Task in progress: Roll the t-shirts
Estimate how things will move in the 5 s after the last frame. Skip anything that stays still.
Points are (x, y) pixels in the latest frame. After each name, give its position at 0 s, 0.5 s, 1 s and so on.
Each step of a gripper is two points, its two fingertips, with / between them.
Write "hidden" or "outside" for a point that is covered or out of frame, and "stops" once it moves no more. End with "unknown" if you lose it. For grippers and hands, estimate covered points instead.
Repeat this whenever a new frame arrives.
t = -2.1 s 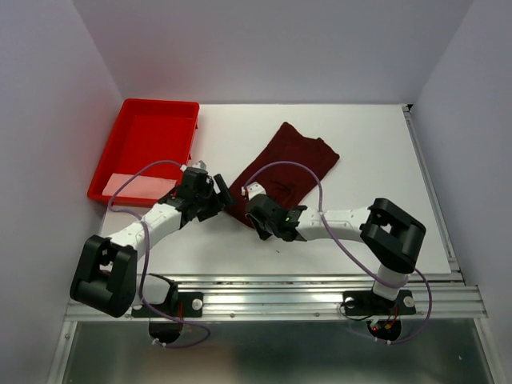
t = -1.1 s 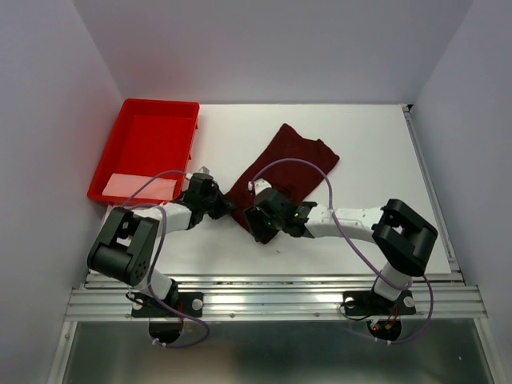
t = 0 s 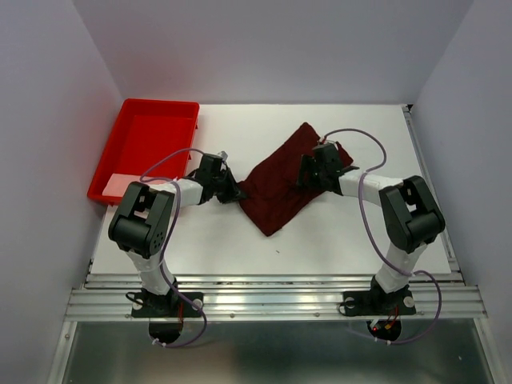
dark red t-shirt: (292, 178) (306, 198) (302, 202) (302, 200) (303, 199) (303, 198) (303, 197) (302, 197) (300, 196) stops
robot's left gripper: (245, 197)/(245, 197) (253, 205)/(253, 205) (247, 208)/(247, 208) (246, 209)/(246, 209) (244, 210)/(244, 210) (245, 209)/(245, 209) (243, 209)/(243, 209) (242, 208)/(242, 208) (237, 208)/(243, 206) (231, 203)/(247, 196) (220, 185)/(237, 178)
robot's right gripper: (297, 181)/(316, 185) (313, 201)/(333, 209) (286, 195)/(309, 196) (250, 241)/(271, 232) (257, 241)/(270, 235) (256, 241)/(273, 233) (255, 243)/(269, 235) (262, 238)/(263, 237) (263, 236)/(264, 236) (258, 239)/(260, 238) (262, 234)/(263, 233)

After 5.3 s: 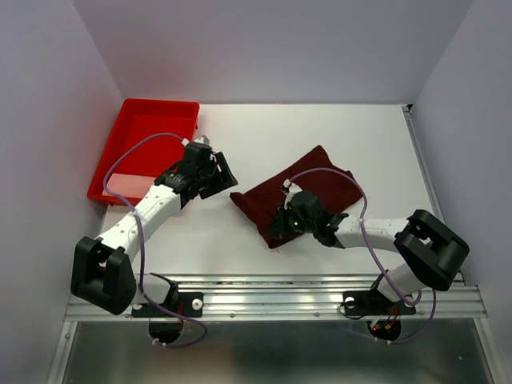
robot's left gripper: (220, 189)/(237, 182) (231, 196)/(245, 191) (243, 198)/(255, 193) (253, 195)/(265, 191) (255, 198)/(266, 194) (254, 198)/(265, 194) (254, 197)/(265, 194) (249, 190)/(261, 186) (240, 190)/(253, 186) (235, 199)/(252, 193) (243, 204)/(258, 197)
robot's right gripper: (265, 233)/(266, 233) (271, 232)/(272, 232) (271, 233)/(272, 233) (274, 235)/(275, 236) (277, 229)/(287, 232) (286, 215)/(288, 215) (284, 232)/(284, 232) (288, 231)/(288, 231) (277, 212)/(277, 212) (270, 205)/(270, 205) (276, 192)/(276, 192)

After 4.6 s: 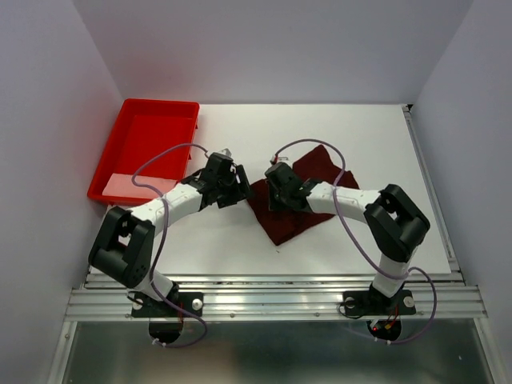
robot's left gripper: (237, 201)/(254, 195) (244, 204)/(258, 198) (242, 197)/(256, 190) (229, 193)/(243, 186) (225, 193)/(239, 185) (227, 198)/(241, 191) (240, 207)/(254, 199) (243, 210)/(257, 202) (252, 204)/(260, 198) (254, 203)/(254, 203) (252, 203)/(252, 203)
robot's right gripper: (270, 204)/(270, 204) (279, 197)/(279, 197) (275, 218)/(276, 217) (268, 223)/(279, 218) (265, 233)/(278, 225) (276, 228)/(276, 228) (269, 227)/(269, 227) (270, 228)/(270, 228) (270, 229)/(270, 229) (260, 234)/(281, 221) (262, 244)/(278, 228)

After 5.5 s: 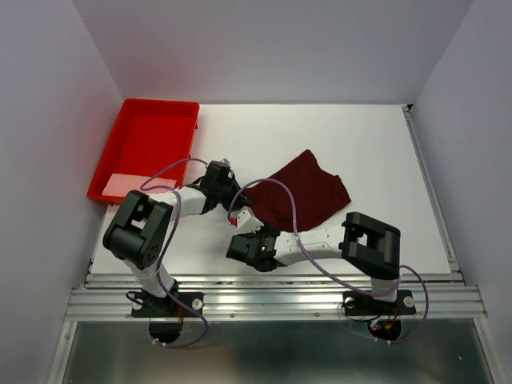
robot's left gripper: (250, 203)/(250, 203) (242, 203)/(255, 197) (236, 183)/(251, 176) (236, 183)/(251, 178) (255, 189)/(267, 186) (260, 193)/(273, 190) (261, 191)/(273, 189) (263, 198)/(274, 196) (265, 195)/(276, 193) (264, 192)/(276, 191) (262, 188)/(274, 187)
robot's right gripper: (273, 233)/(277, 230) (272, 238)/(273, 236) (271, 236)/(273, 235) (270, 234)/(272, 234) (273, 238)/(275, 238) (278, 234)/(278, 234) (281, 234)/(282, 234) (281, 227)/(291, 232) (297, 211)/(313, 214) (295, 220)/(295, 220) (294, 228)/(294, 228)

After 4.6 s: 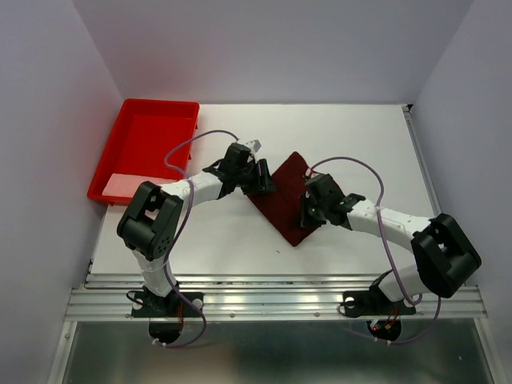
dark red t-shirt: (294, 198) (294, 202) (290, 211) (290, 210) (292, 208) (292, 209) (290, 212) stops
robot's left gripper: (265, 190)/(276, 189) (261, 186)/(272, 184) (236, 176)/(249, 172) (220, 180)/(233, 174) (215, 181)/(228, 176) (218, 196)/(235, 189) (232, 207)/(249, 199) (248, 208)/(262, 200) (245, 209)/(260, 201) (246, 214)/(260, 206) (253, 208)/(263, 202)
robot's right gripper: (297, 224)/(297, 224) (291, 232)/(291, 232) (278, 235)/(285, 235) (263, 244)/(279, 235) (271, 251)/(285, 241) (280, 245)/(280, 245) (274, 243)/(274, 243) stops

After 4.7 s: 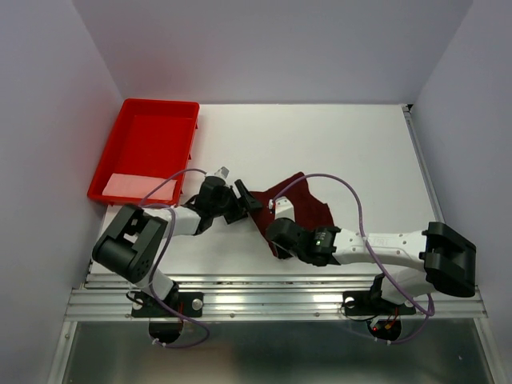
dark red t-shirt: (290, 214) (290, 214) (286, 213) (283, 212) (283, 213) (284, 215) (287, 217) (286, 219) (278, 224) (262, 227) (262, 228)
robot's left gripper: (247, 213)/(262, 204) (255, 206)/(260, 203) (252, 204)/(252, 204) (249, 207)/(249, 207) (248, 206)/(248, 206) (243, 203)/(252, 198) (238, 190)/(253, 183) (236, 190)/(251, 183) (227, 196)/(243, 189) (227, 196)/(242, 189) (218, 211)/(240, 201)
robot's right gripper: (274, 244)/(275, 243) (275, 243)/(276, 243) (264, 245)/(284, 235) (257, 248)/(279, 235) (271, 246)/(272, 245) (275, 248)/(277, 247) (283, 244)/(285, 244) (281, 247)/(282, 248) (269, 252)/(270, 252) (259, 254)/(259, 254) (263, 256)/(264, 256)

